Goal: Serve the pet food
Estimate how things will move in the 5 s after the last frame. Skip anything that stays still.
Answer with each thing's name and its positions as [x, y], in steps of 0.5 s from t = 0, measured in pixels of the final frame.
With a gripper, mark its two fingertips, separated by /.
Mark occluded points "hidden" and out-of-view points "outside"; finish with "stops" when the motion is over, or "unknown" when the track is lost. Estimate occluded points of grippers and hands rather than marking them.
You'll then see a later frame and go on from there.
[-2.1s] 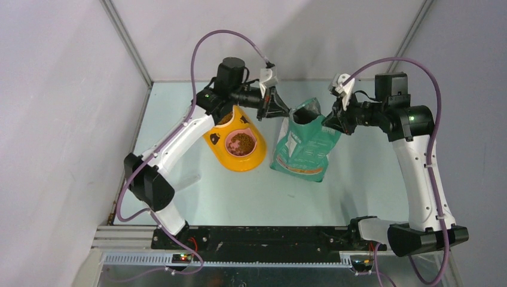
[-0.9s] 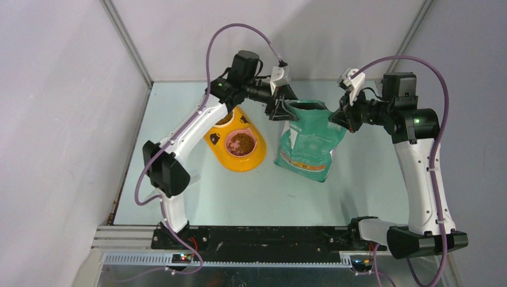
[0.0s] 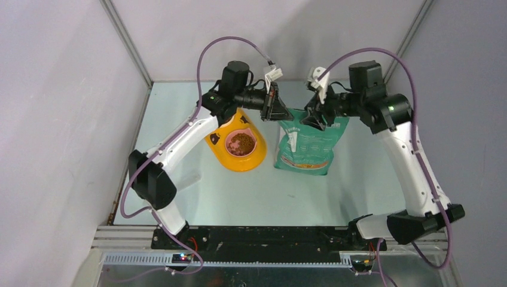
robot's left gripper: [293, 117]/[293, 117] [288, 118]/[288, 121] [286, 111]/[286, 111] [295, 117]/[295, 132] [295, 122]/[295, 122] stops
robot's right gripper: [301, 121]/[305, 109] [298, 116]/[298, 116] [309, 120]/[309, 120] [311, 120]/[311, 120] [319, 124]/[320, 121] [329, 124]/[329, 124] [338, 127]/[338, 127] [331, 133]/[337, 117] [325, 131]/[333, 115] [330, 128]/[338, 111] [333, 126]/[339, 113]

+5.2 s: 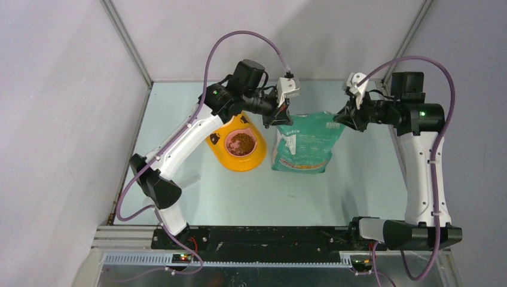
robot's left gripper: [292, 122]/[292, 122] [301, 105]/[302, 113] [299, 103]/[303, 127] [301, 111]/[300, 135] [304, 120]/[305, 129] [303, 121]/[303, 121] [302, 117]/[303, 125] [291, 122]/[291, 122] [280, 122]/[280, 122] stops
robot's right gripper: [335, 118]/[335, 116] [333, 121]/[333, 121] [324, 131]/[326, 121] [317, 125]/[318, 123] [314, 126]/[315, 123] [312, 126]/[313, 122] [305, 122]/[305, 122] [305, 121]/[305, 121] [306, 122]/[306, 121] [292, 120]/[292, 120] [297, 121]/[298, 116]

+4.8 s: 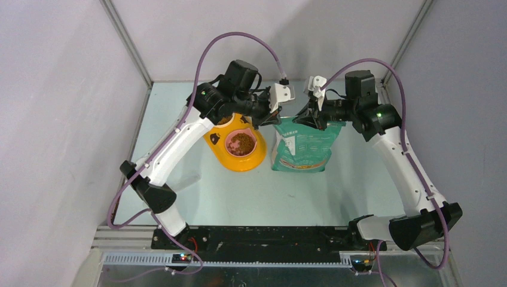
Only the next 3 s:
robot's left gripper: [280, 122]/[280, 122] [281, 121]/[281, 121] [280, 119]/[280, 119] [281, 119]/[281, 119] [282, 119]/[282, 119] [280, 119]/[280, 119] [230, 122]/[237, 136]
robot's right gripper: [294, 120]/[294, 118] [307, 119]/[308, 117] [320, 117]/[320, 117] [331, 116]/[331, 116] [333, 118]/[334, 116] [341, 116]/[342, 116] [375, 115]/[395, 107]

